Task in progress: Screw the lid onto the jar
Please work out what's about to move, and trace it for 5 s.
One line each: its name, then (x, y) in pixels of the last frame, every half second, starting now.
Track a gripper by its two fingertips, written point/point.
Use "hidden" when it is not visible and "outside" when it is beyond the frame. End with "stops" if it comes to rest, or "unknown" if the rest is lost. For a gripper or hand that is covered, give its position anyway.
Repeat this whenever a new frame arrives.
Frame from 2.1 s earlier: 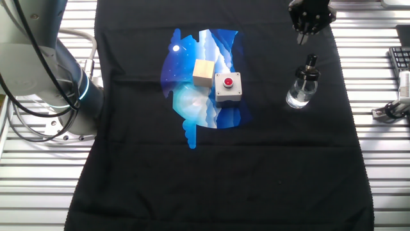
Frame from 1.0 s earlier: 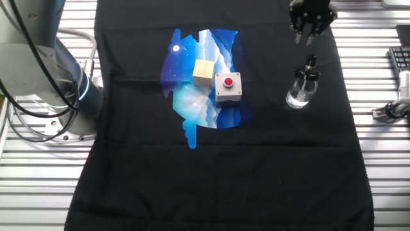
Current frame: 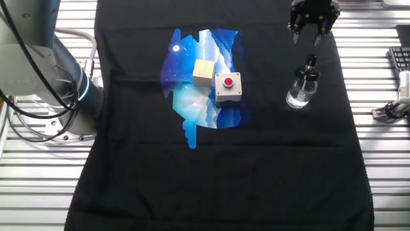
gripper: (295, 43)/(315, 46) (294, 42)/(319, 46) (295, 44)/(322, 47) (296, 47)/(324, 50) (297, 49)/(324, 53) (298, 51)/(325, 55) (297, 55)/(324, 58) (297, 56)/(324, 59) (297, 57)/(324, 60) stops

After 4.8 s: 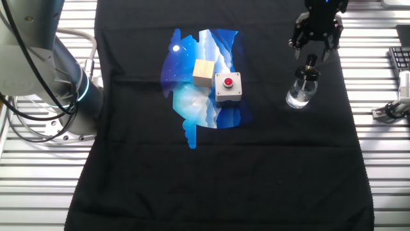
gripper: (297, 59)/(324, 61) (297, 60)/(324, 62) (299, 61)/(321, 63) (301, 62)/(319, 63) (303, 62)/(318, 63) (304, 61)/(318, 62) (304, 60)/(319, 61) stops

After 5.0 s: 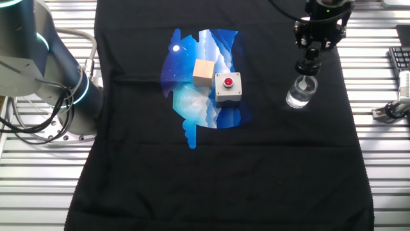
black pump lid: (309, 64) (309, 64) (309, 64) (309, 64) (309, 64) (309, 64) (308, 64) (308, 64) (309, 67) (310, 71) (309, 73)
gripper: (304, 57)/(319, 58) (304, 57)/(319, 58) (304, 57)/(319, 58) (304, 57)/(319, 58) (304, 57)/(319, 58) (304, 57)/(319, 58) (304, 56)/(318, 58) (304, 56)/(318, 59) (305, 58)/(320, 61) (305, 62)/(320, 65) (306, 64)/(320, 67)

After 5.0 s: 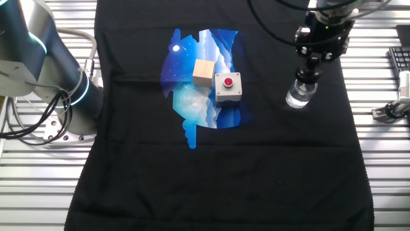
black pump lid: (309, 73) (310, 75) (311, 77) (313, 79) (313, 80) (312, 81) stops
gripper: (306, 64)/(320, 67) (306, 67)/(320, 70) (307, 70)/(321, 72) (308, 72)/(323, 75) (308, 74)/(323, 77) (308, 75)/(322, 78) (308, 76)/(322, 78) stops

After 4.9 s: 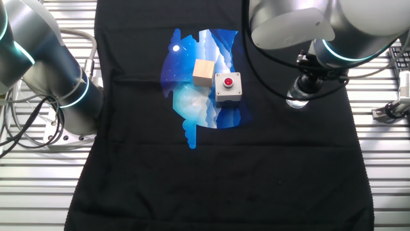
gripper: (306, 78)/(320, 80) (305, 77)/(320, 80) (304, 78)/(318, 81) (304, 79)/(318, 81) (304, 79)/(319, 81) (304, 79)/(319, 81) (302, 77)/(325, 81) (302, 74)/(331, 80) (304, 73)/(334, 78) (301, 73)/(331, 80) (299, 74)/(328, 81)

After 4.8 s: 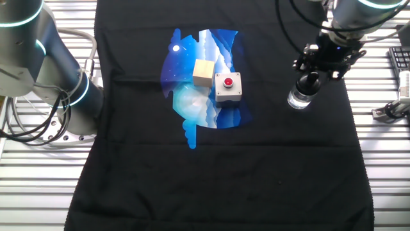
gripper: (300, 74)/(329, 81) (299, 73)/(327, 81) (297, 73)/(328, 80) (295, 74)/(329, 77) (296, 78)/(326, 75) (297, 82)/(322, 73) (297, 84)/(319, 71) (295, 86)/(317, 71) stops

